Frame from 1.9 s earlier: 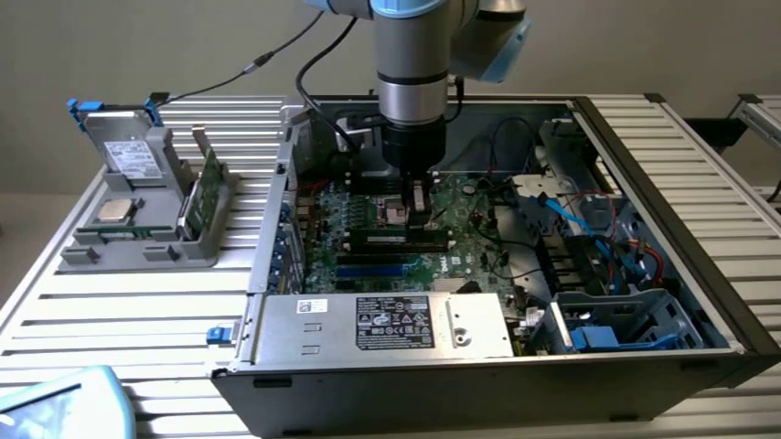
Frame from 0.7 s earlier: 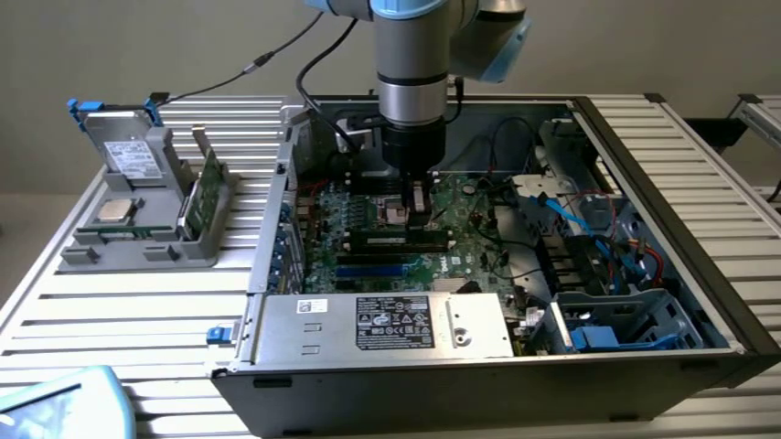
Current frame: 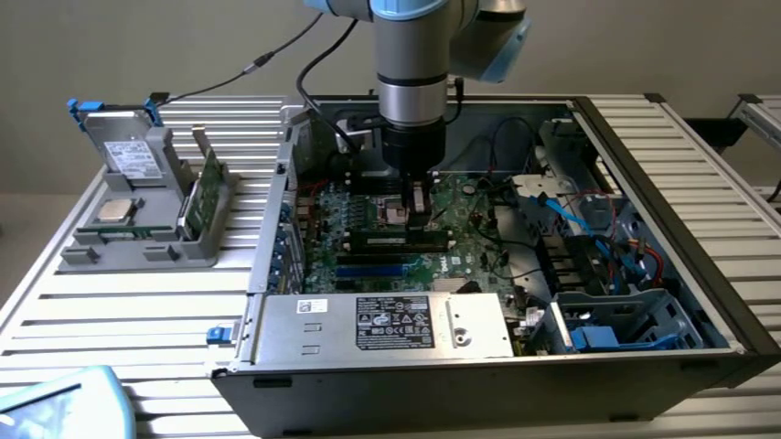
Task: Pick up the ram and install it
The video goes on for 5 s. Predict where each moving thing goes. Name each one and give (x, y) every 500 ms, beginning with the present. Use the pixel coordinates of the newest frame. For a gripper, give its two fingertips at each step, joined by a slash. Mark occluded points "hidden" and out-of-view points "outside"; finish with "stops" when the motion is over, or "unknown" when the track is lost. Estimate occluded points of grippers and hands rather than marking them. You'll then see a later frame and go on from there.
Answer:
gripper: (413, 236)/(414, 237) (413, 236)/(414, 238) (413, 237)/(413, 238) (413, 237)/(413, 238) (413, 237)/(413, 238) (413, 237)/(413, 238) (412, 237)/(413, 239) (412, 232)/(414, 243) (411, 227)/(414, 247) (410, 223)/(414, 245) (407, 221)/(411, 242)

